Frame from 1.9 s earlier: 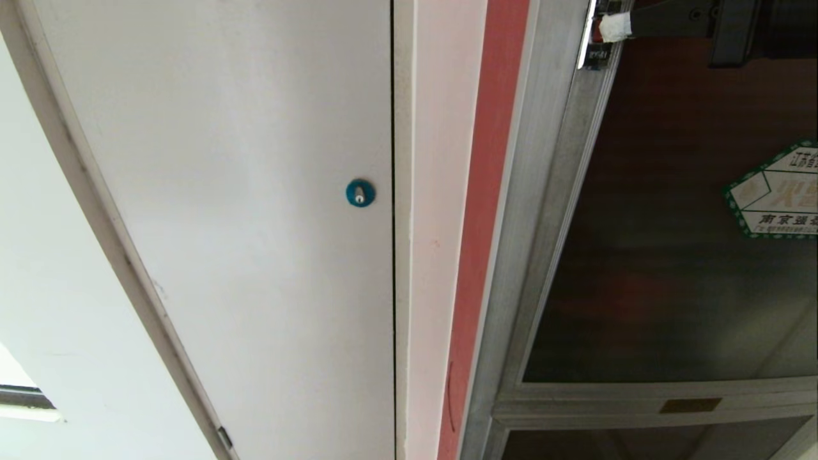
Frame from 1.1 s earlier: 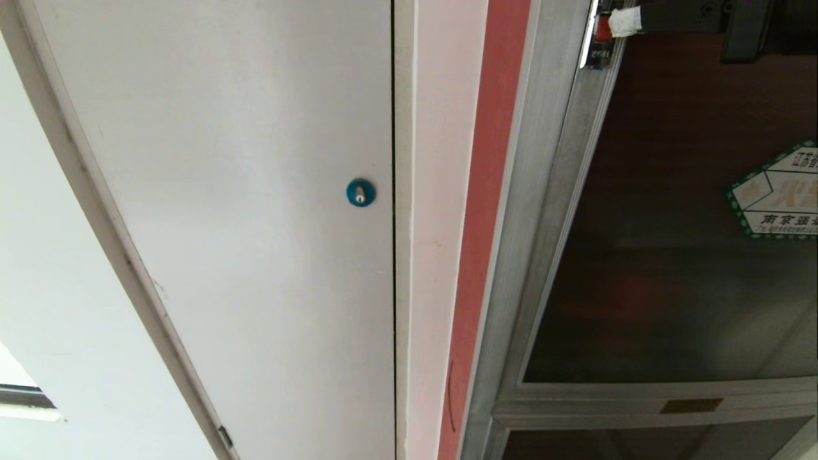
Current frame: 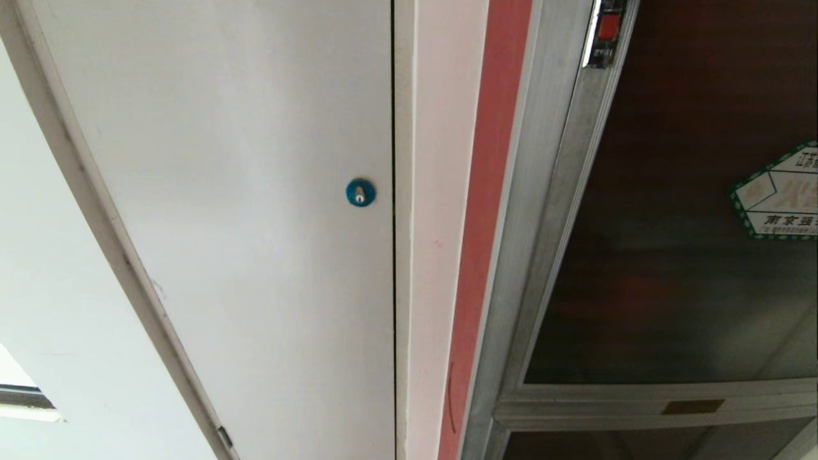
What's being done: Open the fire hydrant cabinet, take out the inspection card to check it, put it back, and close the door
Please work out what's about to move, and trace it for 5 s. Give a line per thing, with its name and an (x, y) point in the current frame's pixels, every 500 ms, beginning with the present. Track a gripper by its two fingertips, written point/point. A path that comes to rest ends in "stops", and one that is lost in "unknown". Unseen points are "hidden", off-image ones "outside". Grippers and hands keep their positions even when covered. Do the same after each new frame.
black gripper with white-taped tips: outside outside outside outside outside (606, 4)/(610, 17) (595, 12)/(597, 26) (591, 24)/(592, 38) (595, 19)/(597, 33) (616, 36)/(619, 51) outside

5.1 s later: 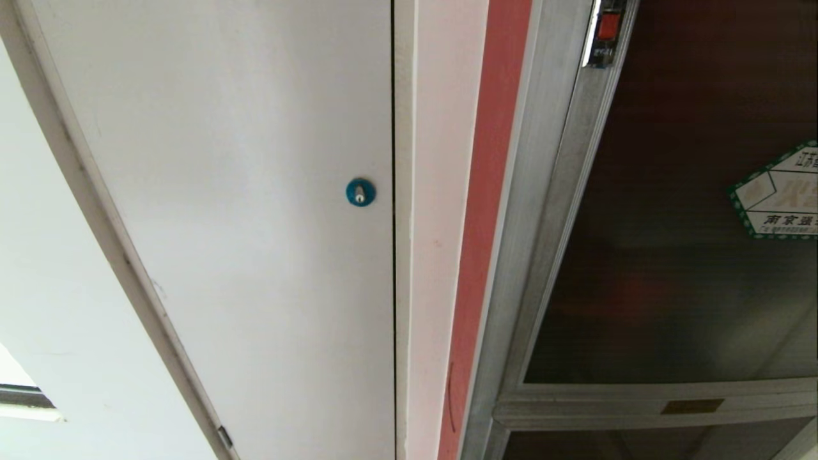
black gripper with white-taped tips: outside outside outside outside outside (615, 1)/(619, 14) (609, 7)/(612, 20) (605, 10)/(608, 24) (601, 11)/(604, 25) (601, 2)/(604, 15) (601, 0)/(605, 13)

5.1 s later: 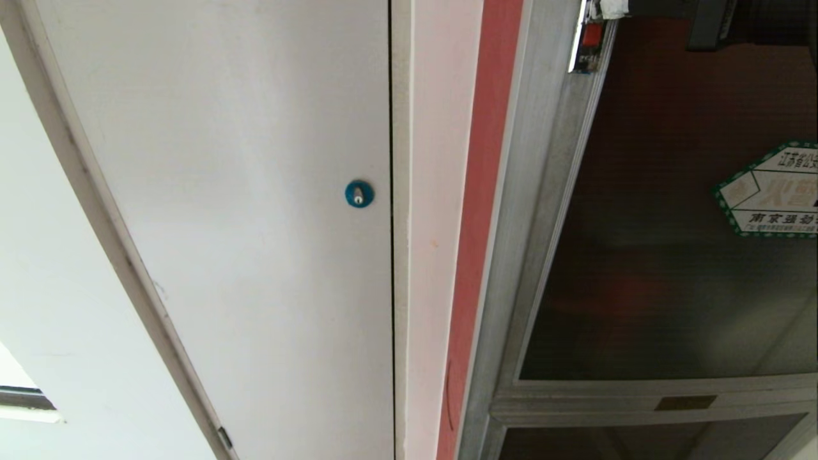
black gripper with white-taped tips: (601, 0)/(605, 13) (596, 3)/(600, 16) (583, 31)/(584, 45) (584, 29)/(585, 44) (615, 32)/(616, 47) outside outside outside outside outside outside

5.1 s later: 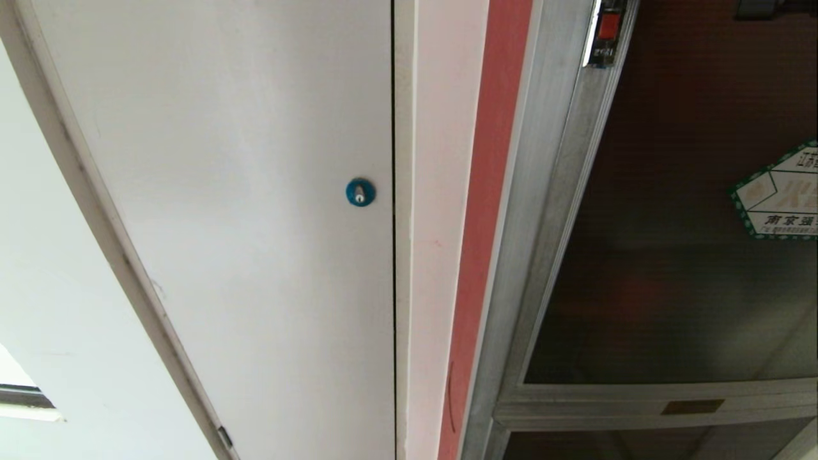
black gripper with white-taped tips: outside (615, 0)/(617, 4) (607, 6)/(610, 14) (600, 13)/(602, 26) (593, 20)/(596, 34) (596, 26)/(598, 40) (621, 20)/(624, 34) (643, 10)/(647, 24) outside outside outside

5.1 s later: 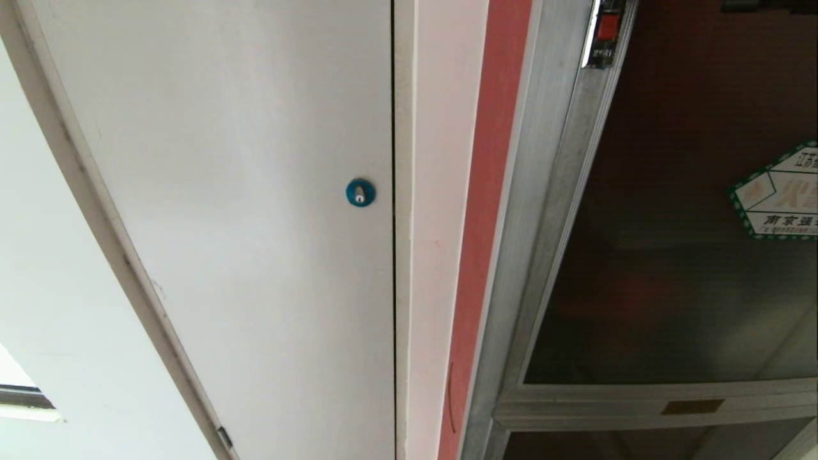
black gripper with white-taped tips: outside outside (608, 0)/(612, 4) (600, 0)/(603, 8) (594, 3)/(596, 14) (594, 7)/(597, 20) (601, 3)/(605, 14) (606, 0)/(610, 10) outside outside outside

